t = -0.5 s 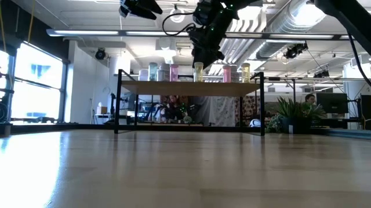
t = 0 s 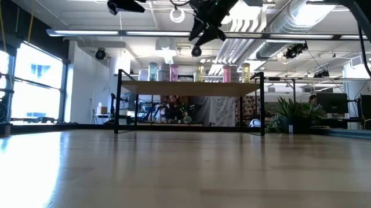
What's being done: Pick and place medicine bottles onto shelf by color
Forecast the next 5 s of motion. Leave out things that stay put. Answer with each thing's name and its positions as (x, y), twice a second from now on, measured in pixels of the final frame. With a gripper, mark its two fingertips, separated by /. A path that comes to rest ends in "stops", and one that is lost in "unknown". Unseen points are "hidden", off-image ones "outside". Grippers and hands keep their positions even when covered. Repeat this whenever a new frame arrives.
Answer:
robot's left gripper: (146, 10)/(148, 2) (119, 24)/(116, 12) (108, 37)/(102, 23) (107, 64)/(102, 51) (107, 73)/(104, 60) stops
robot's right gripper: (190, 42)/(196, 47) (172, 14)/(178, 23) outside outside outside (273, 21)/(271, 31) (286, 61)/(282, 71) (287, 59)/(286, 68) (291, 74)/(292, 83) stops

